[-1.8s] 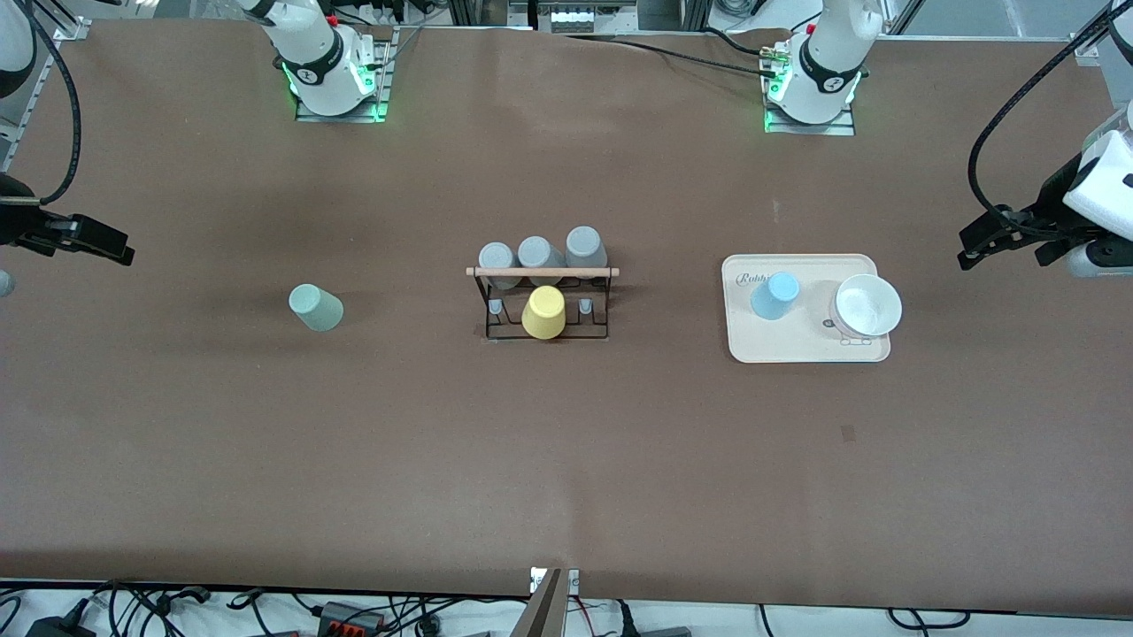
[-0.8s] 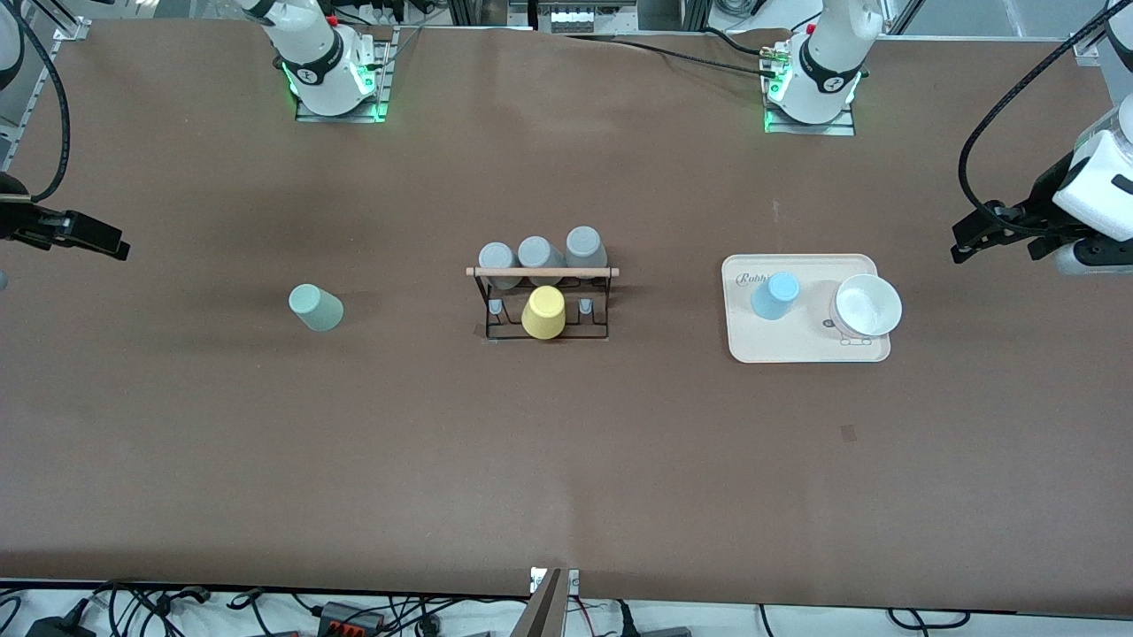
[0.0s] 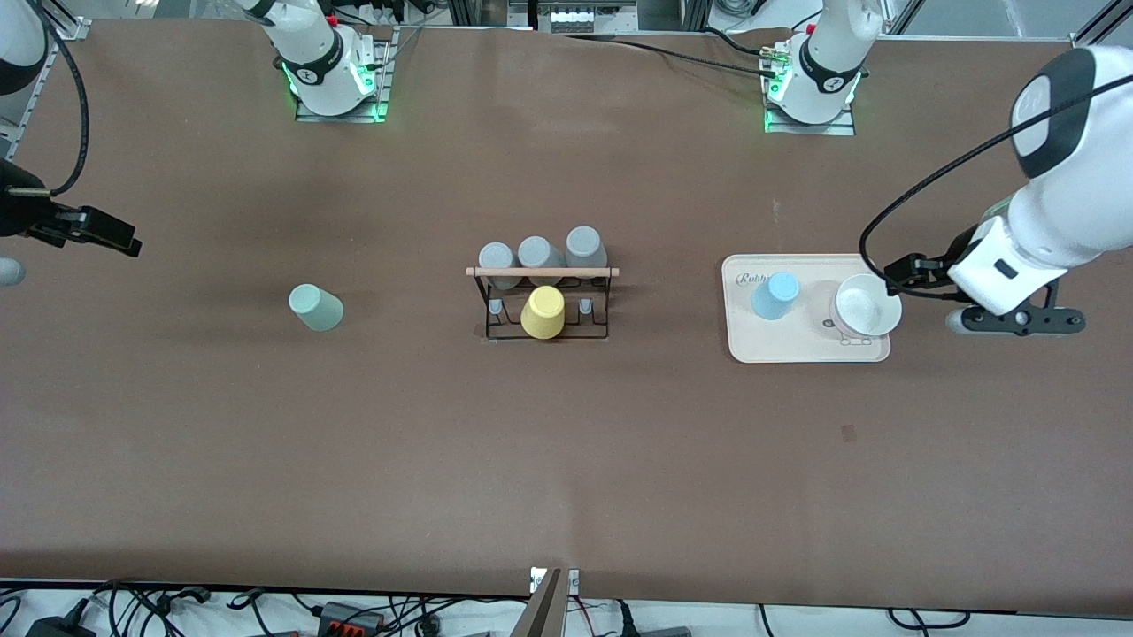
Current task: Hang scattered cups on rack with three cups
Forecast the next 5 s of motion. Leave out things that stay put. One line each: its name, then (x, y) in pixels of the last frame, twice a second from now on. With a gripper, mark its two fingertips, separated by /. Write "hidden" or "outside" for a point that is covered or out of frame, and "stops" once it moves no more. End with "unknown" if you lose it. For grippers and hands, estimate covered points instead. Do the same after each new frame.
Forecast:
light blue cup: (774, 296) (774, 296) (774, 296) (774, 296) (774, 296) (774, 296) (774, 296) (774, 296) (780, 318) (765, 338) (684, 336)
robot's left gripper: (890, 290)/(955, 291) (814, 304)/(870, 310) (787, 309)/(839, 315) (780, 304)/(829, 309) (772, 291)/(819, 297) (769, 288)/(816, 293) (762, 287)/(808, 293) (760, 286)/(800, 291) (770, 296)/(803, 299) (760, 322)/(799, 328) (675, 312)/(713, 324)
robot's right gripper: (68, 241)/(136, 250) (97, 220)/(162, 227) (106, 226)/(169, 233) (108, 227)/(171, 235) (136, 231)/(198, 236) (151, 231)/(212, 235) (157, 229)/(217, 233) (160, 226)/(219, 230) (161, 225)/(220, 229) (162, 229)/(221, 232) (200, 269)/(256, 267)

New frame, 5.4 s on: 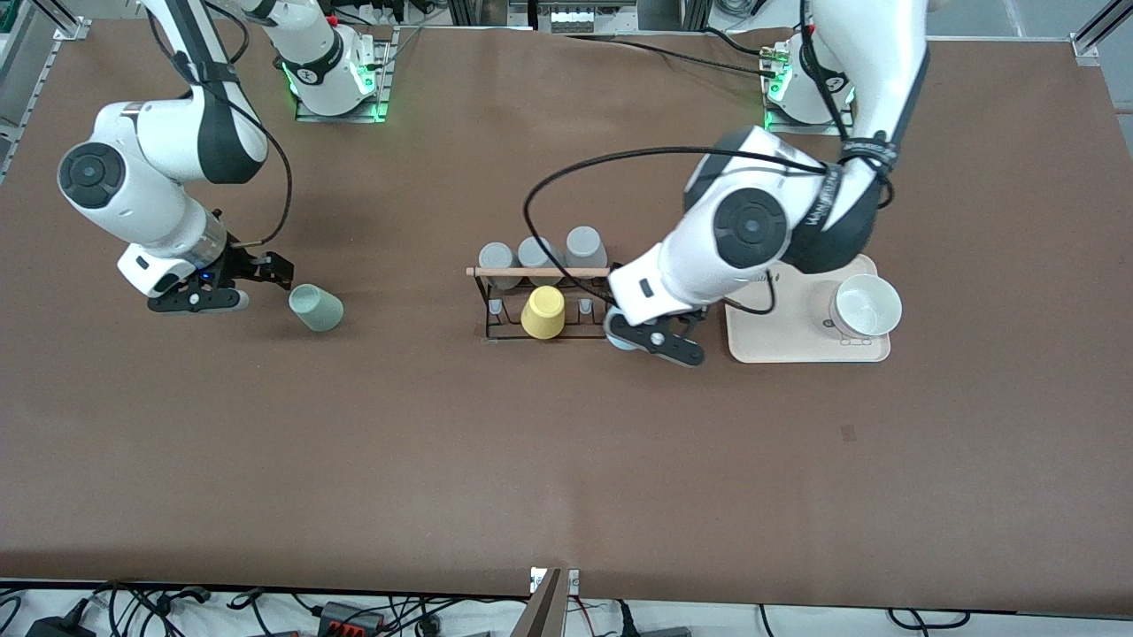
light blue cup: (627, 326) hidden hidden hidden hidden hidden hidden (583, 313) stops
mint green cup: (315, 308) (315, 308) (315, 308) (315, 308) (315, 308) (309, 308) (286, 297) (283, 283) (389, 281) (478, 293) (487, 296)
robot's left gripper: (618, 298)/(655, 312) (587, 281)/(622, 296) (578, 273)/(613, 288) (581, 274)/(615, 289) (579, 279)/(613, 294) (572, 285)/(605, 300) (567, 289)/(608, 307) (617, 308)/(671, 324) (778, 343)/(842, 343) (918, 338)/(985, 336) (964, 296)/(1036, 295)
robot's right gripper: (235, 289)/(286, 286) (261, 301)/(310, 296) (275, 308)/(322, 303) (282, 307)/(329, 302) (284, 305)/(331, 299) (292, 304)/(325, 300) (258, 288)/(294, 284) (238, 273)/(279, 271) (359, 262)/(399, 267) (456, 277)/(494, 283) (466, 278)/(504, 283)

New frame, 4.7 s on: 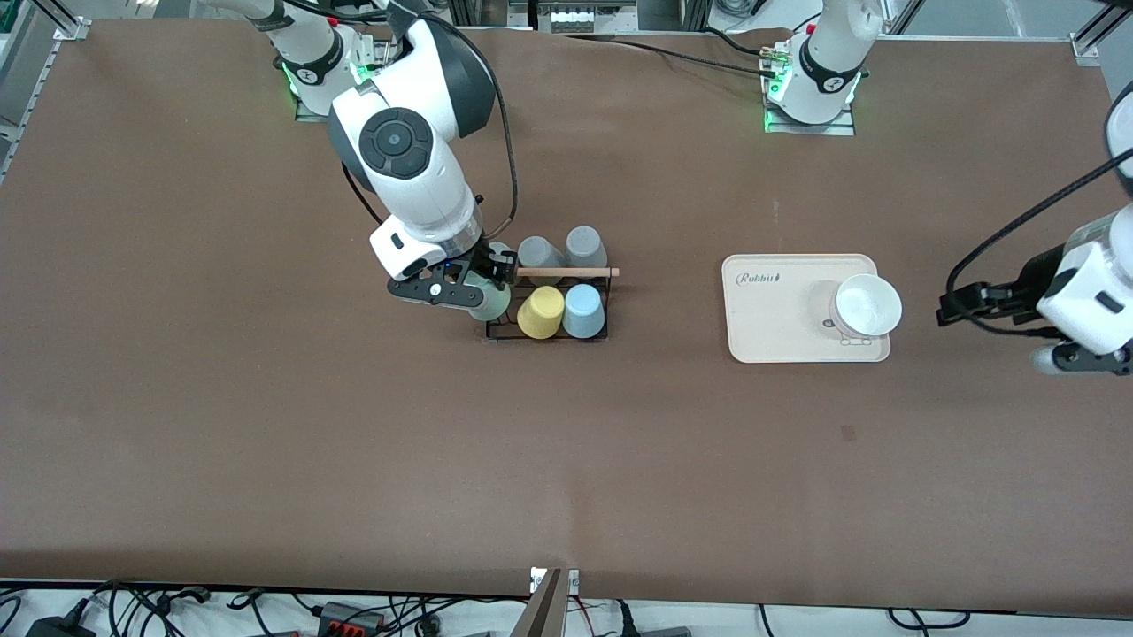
mint green cup: (483, 296) (490, 297) (495, 302) (500, 307) (500, 309) (497, 312) stops
robot's left gripper: (941, 319)/(1011, 318) (962, 290)/(1035, 289) (950, 282)/(1021, 282) (944, 271)/(1014, 270) (951, 266)/(1022, 264) (945, 261)/(1016, 260) (950, 267)/(1022, 266) (952, 268)/(1023, 266) (961, 269)/(1032, 265) stops
robot's right gripper: (461, 279)/(499, 285) (468, 280)/(505, 285) (470, 287)/(506, 292) (478, 289)/(515, 294) (483, 292)/(519, 297) (479, 294)/(515, 300) (472, 293)/(519, 300) (459, 294)/(511, 303) (351, 288)/(409, 307) (158, 296)/(219, 317) (35, 257)/(100, 276)

